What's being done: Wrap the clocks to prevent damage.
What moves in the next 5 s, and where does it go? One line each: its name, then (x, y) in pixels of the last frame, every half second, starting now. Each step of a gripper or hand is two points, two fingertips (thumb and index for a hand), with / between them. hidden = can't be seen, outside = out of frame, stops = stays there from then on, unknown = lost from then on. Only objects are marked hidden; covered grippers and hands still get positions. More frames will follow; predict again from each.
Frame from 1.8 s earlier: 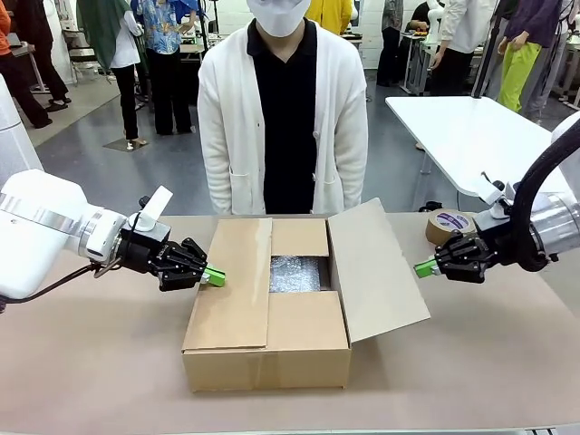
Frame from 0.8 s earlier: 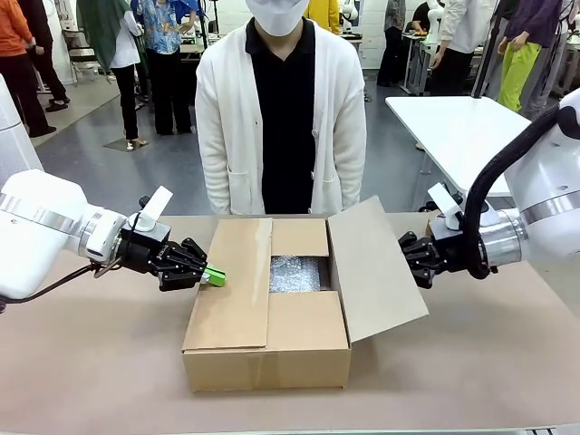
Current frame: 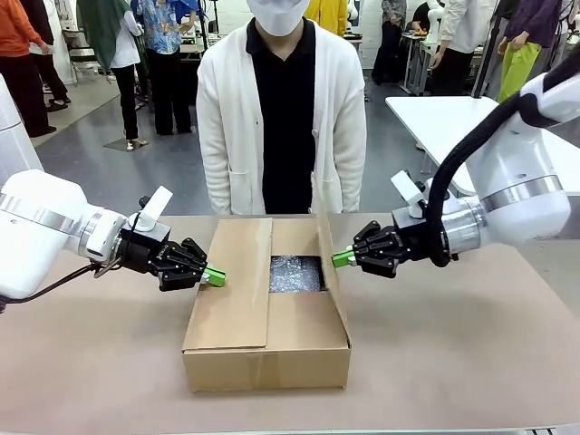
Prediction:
roll of brown packing tape: hidden hidden hidden hidden hidden hidden (275, 228) (274, 233) (271, 242) (269, 251) (267, 254)
hand on the left: outside outside outside (256, 212)/(246, 224) (258, 210)/(250, 221) (262, 205)/(256, 218) (266, 201)/(261, 214) (267, 241)/(266, 253) (268, 304)/(269, 316) (269, 342)/(270, 357) (273, 347)/(272, 361)
hand on the right: outside outside (430, 205)/(448, 207) (427, 206)/(442, 210) (396, 204)/(408, 213) (345, 200)/(357, 215) (295, 196)/(306, 217) (272, 207)/(286, 228) (269, 227)/(286, 244) (269, 240)/(285, 256) (268, 245)/(284, 260)
robot's right gripper: (333, 263)/(333, 263) (321, 274)/(321, 274) stops

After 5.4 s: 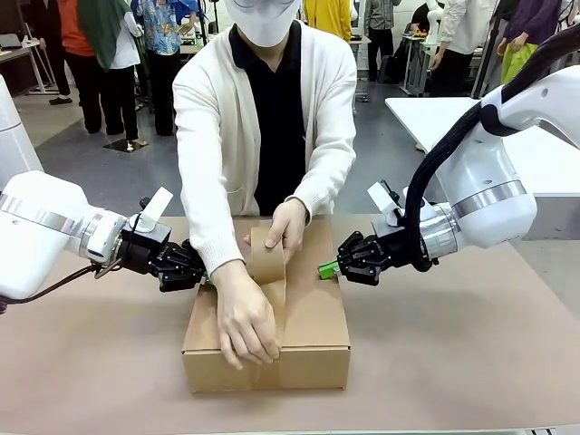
roll of brown packing tape: (267, 255) (269, 247) (267, 220) (266, 206) (268, 200) (270, 195) (271, 209) (271, 216) (271, 217) (273, 213) hidden
hand on the left: (279, 346)/(276, 358) (291, 325)/(278, 362) (291, 324)/(279, 361) (291, 323)/(279, 361) (292, 324)/(279, 360) (293, 324)/(279, 360) (293, 326)/(278, 361) (301, 326)/(287, 369) (303, 290)/(297, 325) (296, 236)/(300, 257) (280, 211)/(288, 224)
hand on the right: (268, 245)/(284, 261) (264, 218)/(278, 237) (262, 196)/(275, 215) (262, 183)/(274, 202) (264, 175)/(273, 194) (268, 176)/(276, 192) (270, 197)/(279, 209) (271, 206)/(280, 216) (271, 207)/(281, 217) (270, 204)/(283, 214) (339, 202)/(353, 209)

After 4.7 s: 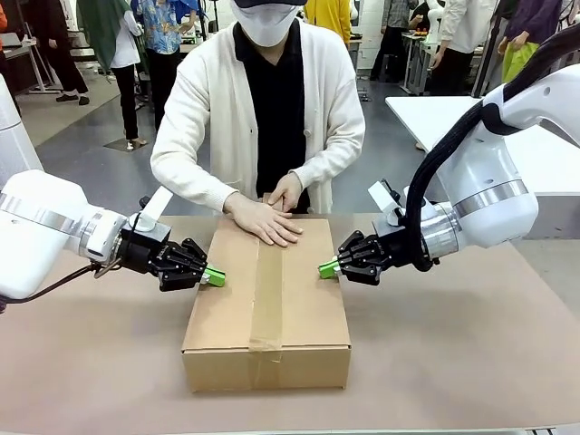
brown cardboard box: (268, 302) (268, 302) (268, 302) (268, 302) (268, 302) (268, 302) (268, 302) (267, 297) (270, 229) (339, 196) (401, 161)
roll of brown packing tape: (274, 210) hidden (452, 237) stops
hand on the left: (292, 216)/(302, 231) (272, 208)/(279, 220) (252, 211)/(250, 222) outside outside (228, 199)/(226, 208) (208, 222)/(201, 259) (222, 215)/(207, 247) (231, 169)/(217, 188) (278, 154)/(280, 173) (334, 138)/(353, 154)
hand on the right: (270, 202)/(284, 211) (385, 201)/(399, 208) (432, 206)/(447, 211) outside outside (327, 190)/(335, 200) (336, 221)/(347, 264) (319, 210)/(335, 245) (315, 169)/(329, 189) (343, 144)/(353, 159) (368, 120)/(378, 132)
robot's left gripper: (225, 281)/(226, 281) (226, 281)/(226, 281) (226, 281)/(226, 281) (211, 267)/(211, 266) (112, 197)/(113, 197) (66, 187)/(66, 186) (70, 186)/(70, 186) (69, 185)/(69, 185) (35, 182)/(63, 159) (30, 185)/(64, 156) (30, 189)/(67, 159)
robot's right gripper: (320, 273)/(320, 274) (320, 273)/(320, 274) (320, 273)/(320, 274) (330, 246)/(330, 246) (417, 168)/(417, 168) (451, 183)/(451, 183) (448, 177)/(449, 178) (448, 177)/(448, 177) (464, 164)/(470, 191) (464, 171)/(473, 201) (468, 173)/(480, 209)

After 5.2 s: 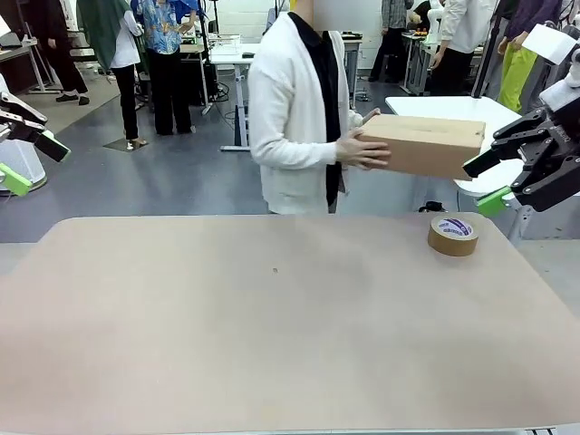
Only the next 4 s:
brown cardboard box: (420, 146) (445, 138) (474, 137) (486, 138) (497, 141) stops
hand on the left: (362, 131)/(388, 145) (406, 127)/(432, 137) (445, 130)/(471, 140) (462, 128)/(486, 139) (470, 134)/(494, 145) (471, 136)/(493, 146) (471, 137)/(492, 148) stops
hand on the right: (377, 110)/(388, 122) (388, 108)/(404, 116) (416, 108)/(432, 118) (434, 108)/(448, 118) (445, 115)/(457, 125) (445, 116)/(454, 127) stops
robot's left gripper: (30, 188)/(67, 158) (30, 188)/(67, 157) (26, 178)/(66, 149) outside/(0, 132) outside stops
robot's right gripper: (469, 174)/(481, 210) (470, 171)/(482, 207) (510, 137)/(537, 153) (512, 160)/(539, 180) stops

